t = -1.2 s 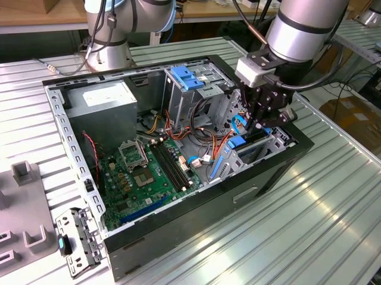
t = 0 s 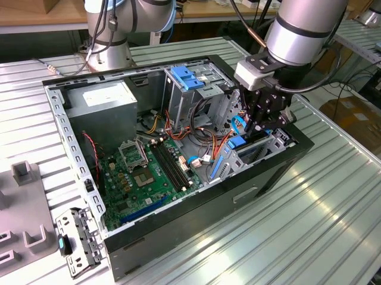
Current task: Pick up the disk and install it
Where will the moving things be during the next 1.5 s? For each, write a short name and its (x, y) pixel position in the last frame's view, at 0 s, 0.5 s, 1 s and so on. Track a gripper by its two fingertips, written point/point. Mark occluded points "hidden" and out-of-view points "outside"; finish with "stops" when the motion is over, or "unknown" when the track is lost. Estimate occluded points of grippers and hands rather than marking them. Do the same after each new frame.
gripper: (251, 131)/(253, 133) (251, 127)/(256, 131) (254, 123)/(258, 127) (256, 125)/(256, 125)

